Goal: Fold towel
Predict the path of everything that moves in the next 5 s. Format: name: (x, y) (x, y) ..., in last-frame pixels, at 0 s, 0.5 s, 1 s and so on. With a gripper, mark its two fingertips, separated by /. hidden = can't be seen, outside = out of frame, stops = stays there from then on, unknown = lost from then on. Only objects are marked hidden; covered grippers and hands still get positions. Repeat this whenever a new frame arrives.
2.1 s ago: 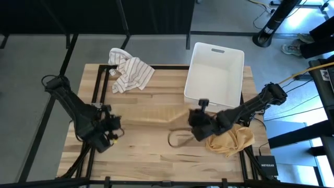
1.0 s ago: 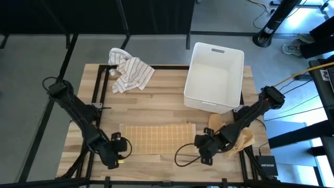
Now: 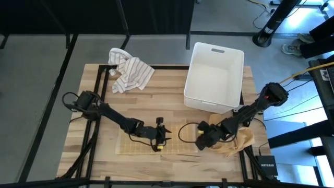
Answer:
orange checkered towel: (157, 139) (157, 139) (157, 139) (155, 139) (153, 139) (151, 138) (149, 137) (148, 137) (147, 137) stops
robot's left gripper: (172, 133)/(171, 138) (170, 136)/(169, 141) (169, 136)/(169, 141) (169, 137)/(169, 142) (156, 138)/(156, 143) (163, 135)/(163, 140) (139, 139)/(140, 144) (142, 139)/(143, 143) (132, 143)/(133, 148) (127, 144)/(128, 148) (127, 144)/(129, 148)
robot's right gripper: (196, 141)/(200, 137) (192, 138)/(197, 136) (189, 137)/(192, 135) (182, 134)/(183, 134) (178, 133)/(178, 132) (167, 129)/(167, 129) (165, 127)/(165, 127) (148, 134)/(148, 133) (146, 136)/(146, 135) (140, 137)/(141, 136) (136, 142)/(136, 142)

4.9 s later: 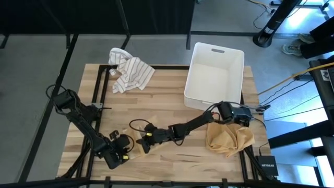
orange checkered towel: (145, 138) (145, 138) (144, 138) (143, 136) (144, 133) (150, 130) (158, 113) (162, 102) (165, 99) (166, 94) (163, 86)
robot's left gripper: (127, 144)/(129, 148) (127, 144)/(129, 148) (124, 145)/(125, 150) (128, 130)/(130, 134) (133, 135)/(135, 139) (148, 133)/(148, 138) (161, 107)/(163, 110) (167, 93)/(169, 96) (156, 109)/(158, 113) (164, 100)/(166, 103) (161, 95)/(163, 99)
robot's right gripper: (136, 141)/(136, 141) (135, 141)/(136, 139) (134, 142)/(136, 138) (154, 149)/(154, 142) (168, 139)/(168, 133) (177, 144)/(179, 137) (180, 141)/(183, 135) (180, 140)/(183, 134) (180, 142)/(183, 136) (178, 141)/(181, 136) (178, 142)/(181, 136)

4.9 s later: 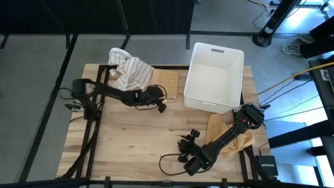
white striped towel: (130, 72) (130, 72) (130, 72) (133, 81) (136, 91) (139, 99) (140, 107) (141, 115) (145, 121) (151, 124) (157, 127)
robot's left gripper: (165, 96)/(167, 99) (126, 88)/(130, 91) (124, 88)/(127, 90) (124, 87)/(126, 88) (138, 95)/(138, 95) (144, 112)/(144, 112) (145, 116)/(145, 116) (145, 124)/(145, 124) (138, 131)/(138, 131) (133, 111)/(133, 111) (138, 118)/(138, 119)
robot's right gripper: (178, 142)/(181, 136) (177, 142)/(180, 136) (176, 142)/(179, 136) (176, 142)/(179, 136) (175, 142)/(177, 136) (165, 130)/(167, 124) (162, 127)/(164, 120) (155, 123)/(157, 117) (160, 120)/(160, 120) (172, 114)/(172, 114) (176, 125)/(176, 125)

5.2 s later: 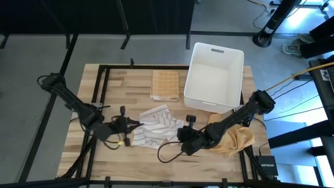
robot's left gripper: (144, 122)/(144, 123) (152, 114)/(152, 115) (156, 120)/(156, 120) stops
robot's right gripper: (178, 130)/(178, 130) (178, 138)/(179, 131) (160, 130)/(160, 125) (158, 135)/(157, 130) (159, 122)/(160, 117) (159, 126)/(160, 121) (155, 137)/(155, 131) (157, 124)/(158, 119) (160, 127)/(162, 123) (160, 127)/(162, 123) (161, 138)/(162, 133)

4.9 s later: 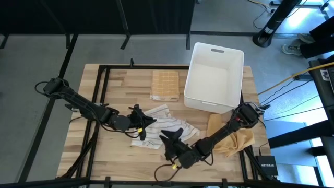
robot's left gripper: (156, 120)/(156, 120) (156, 120)/(156, 120) (156, 119)/(156, 120) (158, 124)/(158, 124) (161, 116)/(162, 117) (153, 135)/(153, 139) (139, 145)/(139, 149) (139, 138)/(138, 145) (140, 138)/(139, 143) (144, 140)/(144, 140) (148, 132)/(148, 133)
robot's right gripper: (160, 136)/(162, 131) (156, 140)/(156, 134) (161, 121)/(163, 117) (170, 131)/(172, 125) (172, 138)/(172, 132) (170, 139)/(171, 133) (169, 140)/(170, 134) (169, 141)/(169, 135) (169, 141)/(169, 135) (163, 148)/(162, 142) (153, 136)/(152, 131)

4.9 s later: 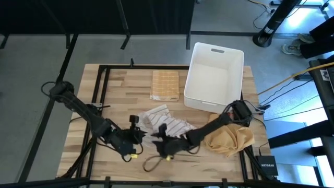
white striped towel: (163, 128) (163, 128) (164, 128) (164, 128) (164, 127) (164, 126) (164, 124) (163, 123) (162, 125) (163, 121) (162, 113)
robot's left gripper: (147, 132)/(147, 133) (146, 136)/(145, 136) (146, 136)/(146, 136) (146, 136)/(146, 136) (146, 136)/(146, 136) (146, 136)/(146, 136) (146, 136)/(146, 136) (146, 136)/(146, 136) (135, 132)/(135, 132) (118, 92)/(119, 93) (101, 84)/(101, 85)
robot's right gripper: (152, 141)/(151, 135) (178, 123)/(176, 118) (159, 145)/(158, 139) (162, 133)/(161, 128) (163, 134)/(163, 134) (162, 136)/(162, 128) (163, 130)/(163, 129) (168, 133)/(168, 133) (185, 126)/(185, 126) (200, 102)/(200, 102) (206, 96)/(206, 96)

